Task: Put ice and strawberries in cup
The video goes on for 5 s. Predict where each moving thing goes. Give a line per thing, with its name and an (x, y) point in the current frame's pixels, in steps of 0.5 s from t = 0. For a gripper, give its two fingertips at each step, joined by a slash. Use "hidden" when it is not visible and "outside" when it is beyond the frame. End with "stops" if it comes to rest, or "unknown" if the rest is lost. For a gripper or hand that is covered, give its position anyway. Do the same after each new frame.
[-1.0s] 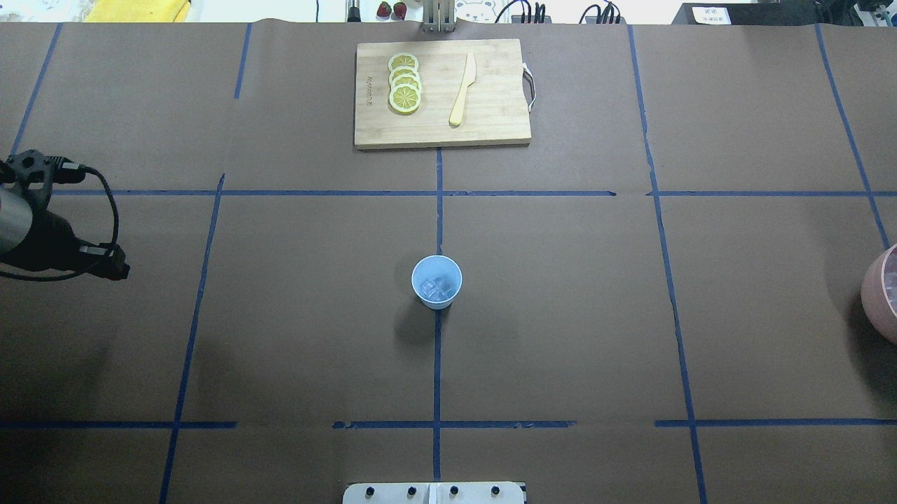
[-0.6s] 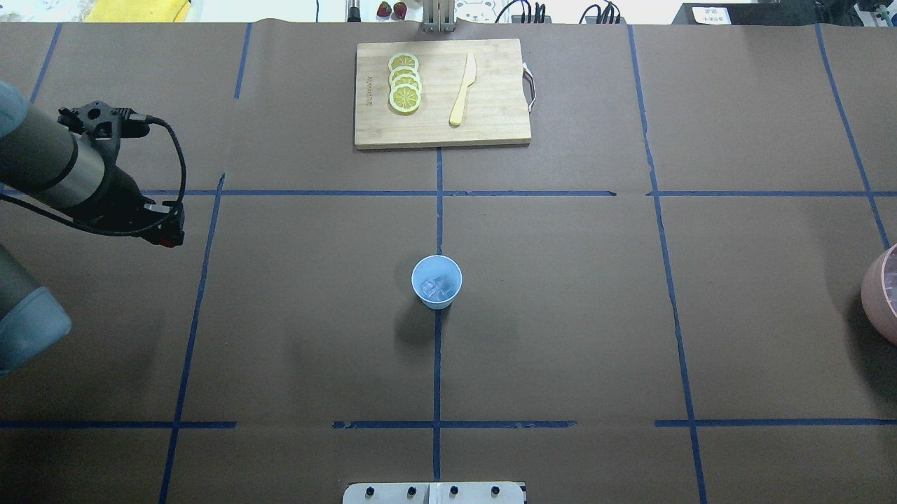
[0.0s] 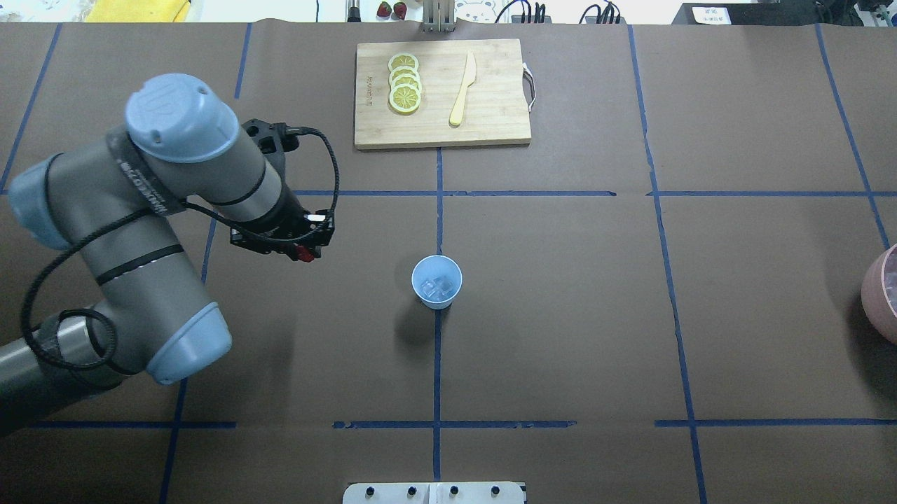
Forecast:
red strawberry: (303, 253) (372, 258) (420, 271) (436, 283) (440, 291) stops
robot's left gripper: (299, 254)/(317, 251) (368, 259)/(386, 255) (417, 277)/(435, 272) (428, 283)/(449, 278) (412, 286)/(464, 273) (351, 279)/(407, 273) (183, 217)/(240, 231) outside/(14, 182) outside outside outside

